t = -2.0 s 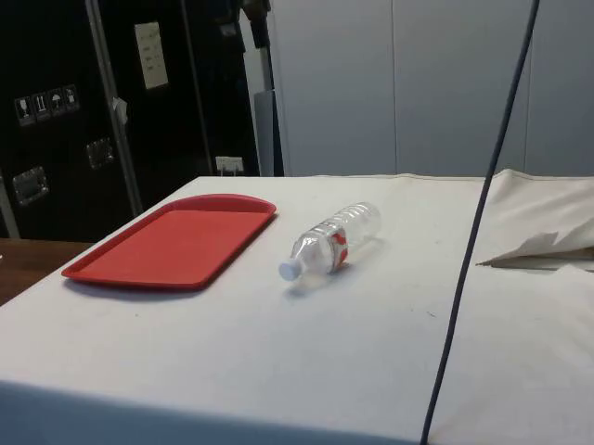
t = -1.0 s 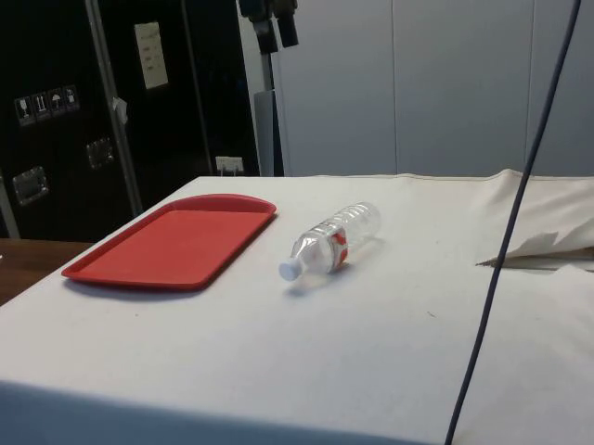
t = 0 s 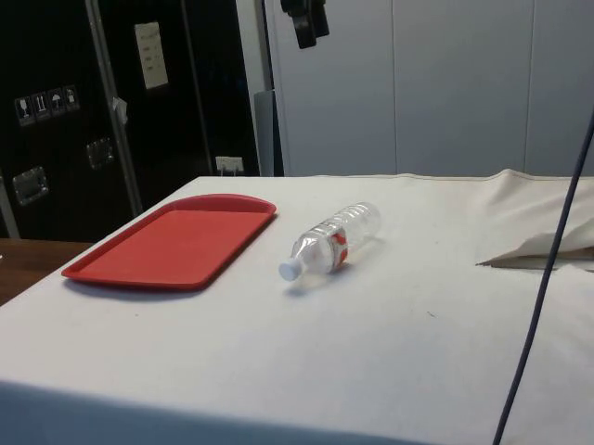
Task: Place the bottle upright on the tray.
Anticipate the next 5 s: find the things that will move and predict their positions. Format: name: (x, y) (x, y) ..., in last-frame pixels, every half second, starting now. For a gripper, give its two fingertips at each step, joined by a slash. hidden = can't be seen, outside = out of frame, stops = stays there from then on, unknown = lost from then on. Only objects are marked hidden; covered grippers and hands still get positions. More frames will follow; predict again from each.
black robot gripper: (307, 47)/(321, 35) (312, 50)/(321, 38) (316, 57)/(319, 44) (322, 76)/(317, 64) (328, 93)/(314, 82) (336, 108)/(315, 97) (346, 123)/(318, 112) (356, 138)/(322, 127) (361, 154)/(323, 144) (363, 170)/(322, 161) (360, 182)/(317, 174)

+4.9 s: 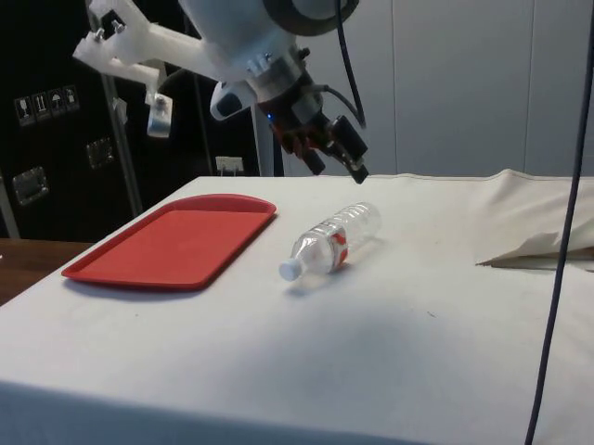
black robot gripper: (362, 181)/(319, 172) (352, 189)/(307, 182) (346, 196)/(301, 189) (344, 199)/(301, 190) (344, 202)/(302, 191) (343, 220)/(306, 206) (345, 238)/(312, 221) (348, 248)/(318, 231) (350, 248)/(319, 233) (349, 248)/(323, 235) (346, 248)/(329, 236)

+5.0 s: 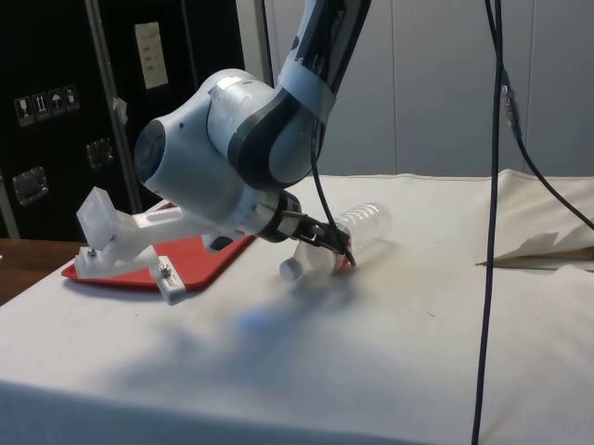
clear plastic bottle: (339, 240) (339, 235) (334, 210) (329, 185) (325, 159) (322, 148) (320, 140) (314, 132) (302, 126) (291, 126) (284, 128)
black robot gripper: (346, 248)/(329, 236) (345, 242)/(329, 232) (340, 217)/(323, 207) (335, 190)/(318, 181) (330, 164)/(313, 155) (326, 153)/(310, 145) (324, 146)/(307, 138) (315, 136)/(299, 130) (302, 131)/(287, 124) (289, 129)/(277, 122) (282, 129)/(270, 123)

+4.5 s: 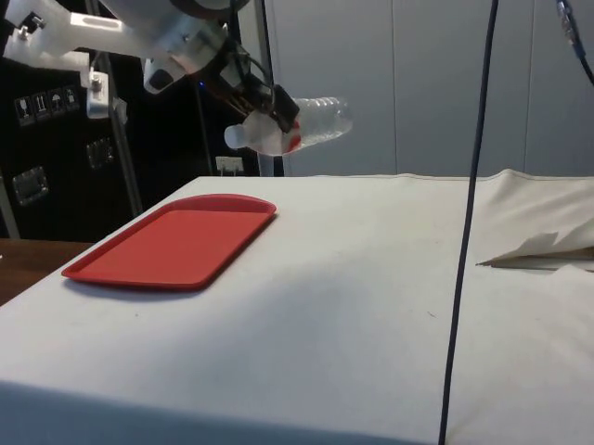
clear plastic bottle: (291, 126) (284, 128) (277, 130) (270, 132) (266, 135) (261, 139) (256, 143) (246, 144) (236, 145) (226, 146) (216, 148)
black robot gripper: (289, 129)/(277, 122) (282, 129)/(270, 123) (274, 130)/(264, 123) (267, 131)/(258, 123) (263, 133)/(254, 126) (258, 136)/(251, 128) (252, 139)/(246, 131) (242, 141)/(237, 132) (231, 143)/(228, 133) (220, 144)/(219, 134) (209, 146)/(210, 136)

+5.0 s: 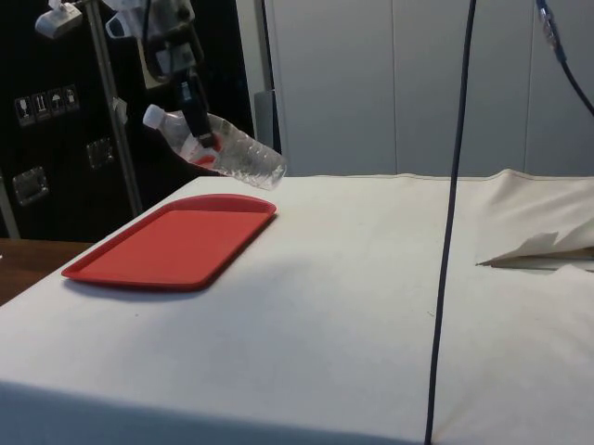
clear plastic bottle: (216, 148) (208, 152) (200, 155) (192, 159) (189, 161) (186, 165) (183, 168) (177, 169) (169, 168) (164, 168) (163, 169)
black robot gripper: (209, 146)/(210, 136) (199, 148)/(202, 138) (189, 150)/(194, 141) (179, 152)/(187, 143) (174, 155)/(184, 145) (171, 159)/(182, 148) (167, 162)/(180, 151) (162, 164)/(176, 153) (155, 163)/(172, 153) (150, 163)/(170, 154) (149, 164)/(170, 155)

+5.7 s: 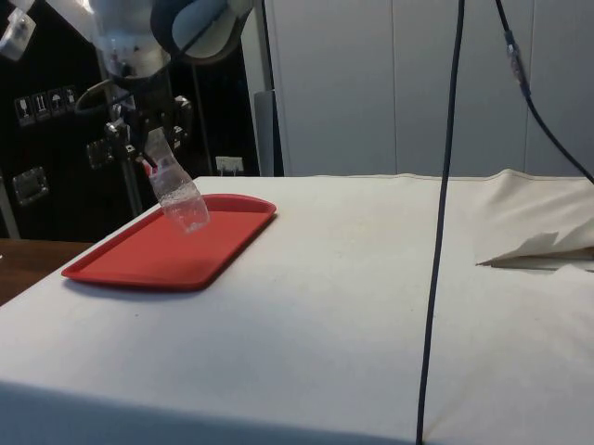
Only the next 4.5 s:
clear plastic bottle: (166, 172) (170, 175) (173, 176) (176, 179) (178, 180) (175, 180) (170, 182) (169, 185) (168, 193) (167, 200)
black robot gripper: (153, 167)/(174, 158) (157, 168)/(177, 160) (160, 169)/(180, 161) (161, 170)/(182, 163) (163, 170)/(184, 164) (160, 169)/(182, 164) (154, 169)/(177, 164) (152, 172)/(175, 168) (152, 178)/(175, 174) (151, 184)/(175, 181)

